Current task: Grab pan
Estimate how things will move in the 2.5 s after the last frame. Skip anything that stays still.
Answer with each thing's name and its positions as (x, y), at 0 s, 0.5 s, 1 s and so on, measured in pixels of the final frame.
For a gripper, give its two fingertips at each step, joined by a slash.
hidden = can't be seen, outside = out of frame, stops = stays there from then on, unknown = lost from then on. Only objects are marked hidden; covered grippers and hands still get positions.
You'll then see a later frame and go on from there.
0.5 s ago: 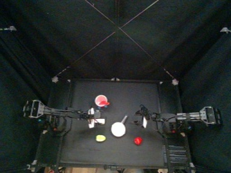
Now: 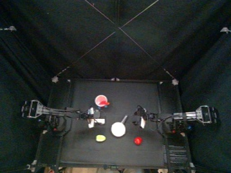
left gripper: (100, 122)/(100, 116) (102, 124)/(102, 116) (99, 129)/(101, 116) stops
right gripper: (133, 116)/(131, 122) (122, 117)/(121, 123) (116, 116)/(119, 128) (116, 118)/(118, 126) (115, 120)/(117, 125) (115, 122)/(116, 124)

